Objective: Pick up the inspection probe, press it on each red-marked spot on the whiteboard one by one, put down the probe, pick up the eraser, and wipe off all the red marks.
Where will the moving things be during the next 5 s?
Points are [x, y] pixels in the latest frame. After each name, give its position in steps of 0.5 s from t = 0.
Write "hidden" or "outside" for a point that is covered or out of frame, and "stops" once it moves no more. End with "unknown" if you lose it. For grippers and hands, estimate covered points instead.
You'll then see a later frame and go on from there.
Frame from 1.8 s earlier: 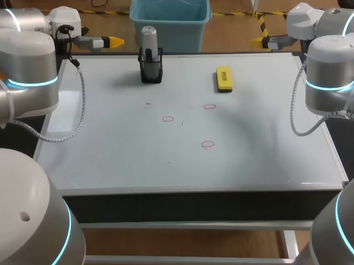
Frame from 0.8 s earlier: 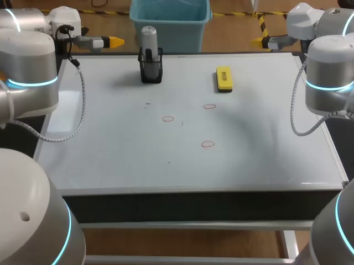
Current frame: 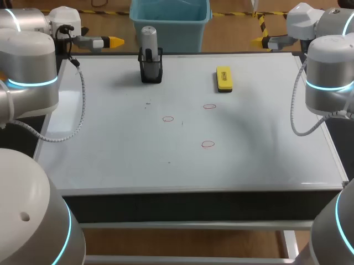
robot's left gripper: [104, 35] [104, 35] [104, 35] [104, 35] [104, 35] [115, 32] [135, 32] [147, 35] [155, 40] [159, 41] [160, 42]

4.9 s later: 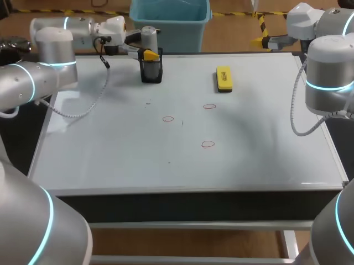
silver inspection probe: [150, 53] [151, 51] [151, 44] [149, 32] [140, 33] [125, 43] [114, 53] [104, 61] [101, 63] stops
robot's left gripper: [160, 42] [159, 40] [158, 34] [157, 21] [150, 15] [133, 26] [120, 42] [111, 47] [106, 49] stops
robot's right gripper: [268, 30] [268, 30] [268, 30] [268, 30] [268, 30] [268, 30] [268, 30] [268, 30] [268, 30] [266, 35] [251, 38]

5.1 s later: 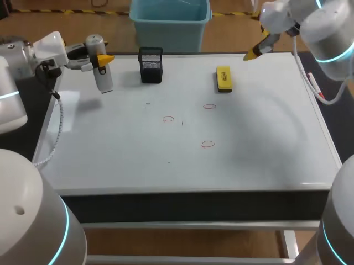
robot's right gripper: [248, 39] [239, 45] [237, 42] [237, 48] [234, 53] [232, 61] [228, 65] [224, 70] [224, 75] [227, 79] [227, 79]

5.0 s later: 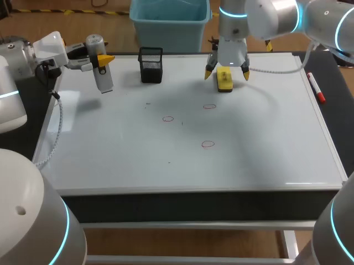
silver inspection probe: [100, 63] [100, 63] [100, 63] [100, 63] [100, 63] [100, 63] [100, 63] [100, 63] [113, 68] [139, 79] [153, 86]
yellow whiteboard eraser: [224, 79] [227, 78] [237, 71] [264, 70] [280, 73] [287, 74] [290, 75] stops
robot's left gripper: [105, 49] [105, 49] [105, 49] [105, 49] [105, 49] [105, 49] [105, 49] [105, 49] [116, 53] [147, 66] [165, 76]
robot's right gripper: [227, 79] [227, 79] [239, 70] [266, 69] [282, 72] [291, 75] stops

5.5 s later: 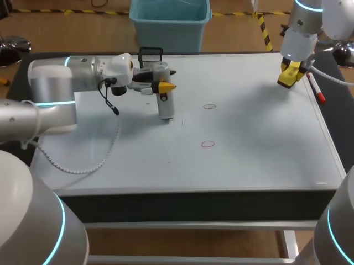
silver inspection probe: [163, 91] [164, 91] [165, 92] [165, 92] [141, 79] [116, 66] [101, 65] [96, 64] stops
yellow whiteboard eraser: [290, 75] [290, 75] [290, 75] [290, 75] [290, 75] [290, 75] [290, 75] [284, 74] [258, 74] [217, 81] [198, 87]
robot's left gripper: [171, 78] [174, 79] [174, 81] [173, 80] [152, 63] [122, 53] [103, 50] stops
robot's right gripper: [292, 75] [292, 75] [292, 75] [292, 75] [292, 75] [292, 75] [292, 75] [292, 75] [258, 71] [216, 79] [199, 85]

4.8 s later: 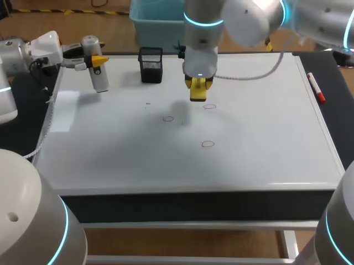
yellow whiteboard eraser: [199, 88] [196, 86] [175, 102] [157, 109] [157, 114] [163, 116] [173, 116] [187, 110] [214, 99] [230, 93] [243, 88]
robot's right gripper: [199, 86] [197, 85] [177, 99] [155, 108] [157, 112] [163, 116] [174, 116] [187, 111] [213, 98] [243, 92] [239, 93]

